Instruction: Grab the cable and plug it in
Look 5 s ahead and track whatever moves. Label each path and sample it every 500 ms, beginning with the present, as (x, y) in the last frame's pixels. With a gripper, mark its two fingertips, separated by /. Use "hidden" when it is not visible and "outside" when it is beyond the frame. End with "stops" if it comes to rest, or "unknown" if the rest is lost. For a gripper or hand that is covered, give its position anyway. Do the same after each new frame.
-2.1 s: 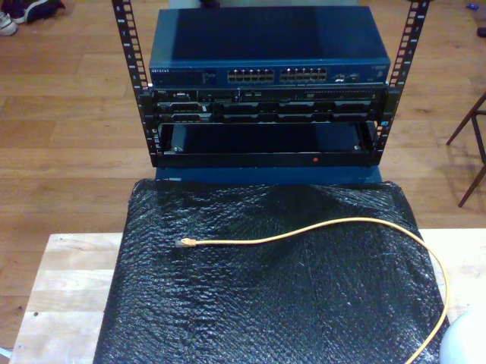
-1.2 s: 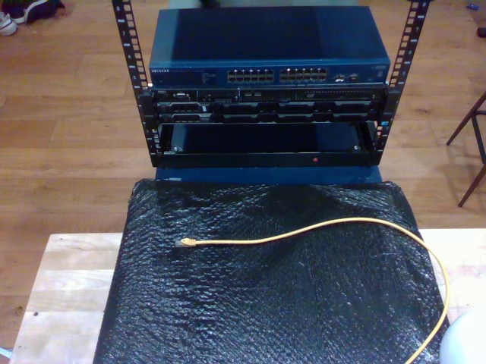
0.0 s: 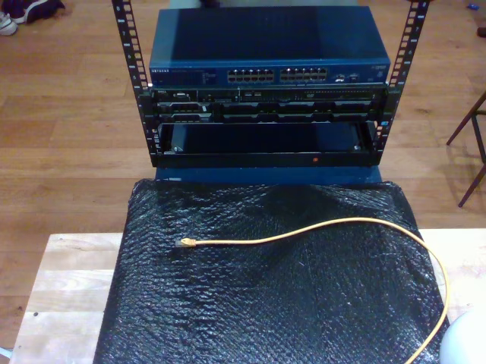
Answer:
robot's left gripper: outside outside outside outside outside outside outside (35, 359)/outside (50, 349)/outside (56, 346)/outside (57, 348)/outside
robot's right gripper: outside outside outside outside outside outside outside outside outside (462, 215)/(461, 171) (370, 192)/(369, 151)

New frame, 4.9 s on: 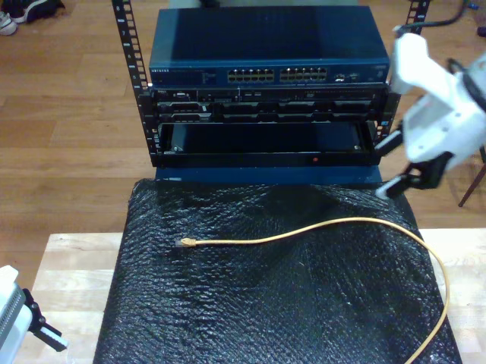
robot's right gripper: (389, 194)/(388, 153) (321, 196)/(319, 155) (274, 227)/(269, 185) (232, 252)/(227, 212) (214, 253)/(217, 215) (195, 252)/(199, 216) (206, 254)/(209, 220) (199, 255)/(202, 226) (200, 249)/(202, 230) (200, 245)/(202, 232) (203, 238)/(204, 233)

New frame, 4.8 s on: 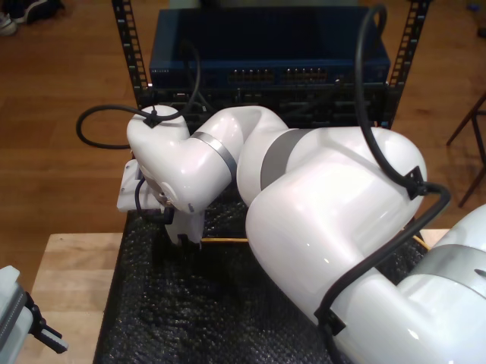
yellow ethernet cable: (358, 220) (361, 219) (368, 219) (388, 229) (393, 242) (389, 250) stops
robot's left gripper: (58, 350)/outside (58, 349)/outside (66, 332)/outside (122, 305)/(105, 355) (188, 265)/(178, 310) (218, 244)/(212, 287) (236, 219)/(233, 260) (240, 208)/(237, 251) (246, 210)/(243, 242) (252, 211)/(250, 235) (251, 213)/(250, 231)
robot's right gripper: (201, 243)/(202, 233) (203, 228)/(204, 223) (214, 228)/(214, 222) (262, 231)/(262, 226) (300, 233)/(300, 227) (297, 236)/(298, 231) (290, 233)/(291, 227) (280, 227)/(280, 222) (279, 227)/(279, 221) (279, 224)/(280, 219) (281, 223)/(281, 217)

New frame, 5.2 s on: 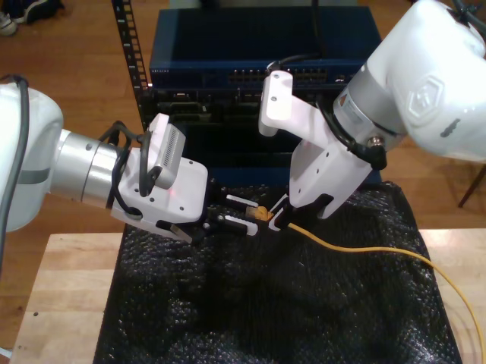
yellow ethernet cable: (392, 249) (392, 250) (392, 250) (394, 254) (385, 252) (377, 249) (370, 252) (363, 259) (357, 255) (350, 255) (344, 256)
robot's left gripper: (247, 212)/(246, 227) (248, 214)/(247, 227) (249, 219)/(249, 225) (250, 218)/(250, 224) (242, 204)/(242, 209) (225, 194)/(224, 198) (225, 194)/(223, 197) (221, 193)/(218, 195) (215, 182)/(211, 185) (209, 180)/(204, 182) (202, 169)/(197, 172)
robot's right gripper: (280, 223)/(281, 217) (279, 224)/(280, 218) (279, 223)/(280, 217) (279, 223)/(279, 218) (288, 227)/(287, 179) (288, 198)/(281, 141) (286, 192)/(269, 126) (260, 201)/(240, 133) (259, 198)/(240, 126) (232, 203)/(213, 135) (229, 188)/(215, 140)

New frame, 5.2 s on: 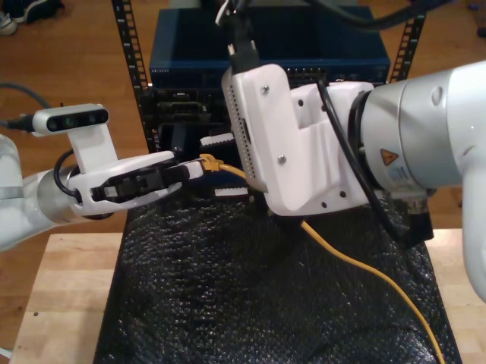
yellow ethernet cable: (341, 256) (341, 250) (343, 240) (342, 242) (341, 244) (341, 244) (342, 234) (342, 232) (338, 231) (355, 230) (381, 232)
robot's left gripper: (201, 170)/(196, 172) (201, 170)/(195, 172) (201, 170)/(195, 172) (201, 172)/(195, 173) (201, 172)/(194, 172) (201, 172)/(195, 172) (201, 172)/(195, 172) (200, 171)/(187, 173) (210, 170)/(162, 173) (194, 151)/(157, 158) (160, 142)/(136, 156)
robot's right gripper: (227, 185)/(216, 144) (225, 184)/(215, 148) (223, 174)/(217, 150) (223, 174)/(217, 150) (222, 176)/(215, 152) (220, 173)/(215, 155) (219, 170)/(216, 158) (218, 169)/(216, 159) (217, 168)/(214, 159) (224, 147)/(223, 138) (291, 148)/(291, 141)

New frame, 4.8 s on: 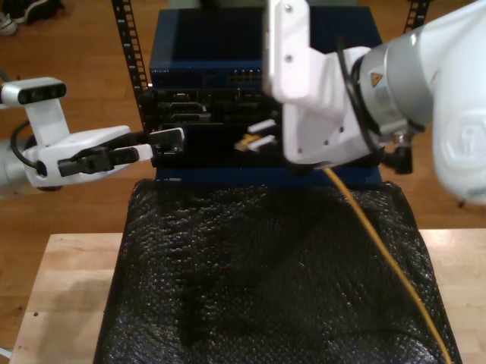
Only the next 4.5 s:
yellow ethernet cable: (369, 229) (398, 238) (418, 248) (419, 253) (419, 255) (422, 255) (423, 257) (424, 259) (425, 260) (422, 262)
robot's left gripper: (174, 140)/(145, 153) (137, 158)/(118, 179) (71, 209)/(48, 243) outside outside outside outside outside outside outside
robot's right gripper: (263, 146)/(264, 139) (312, 170)/(312, 163) (327, 193)/(327, 187) (327, 199)/(327, 193) (327, 204)/(327, 199) (333, 206)/(333, 201) (334, 211)/(334, 205) (334, 212)/(334, 206) (336, 216)/(336, 211) (335, 216)/(335, 211)

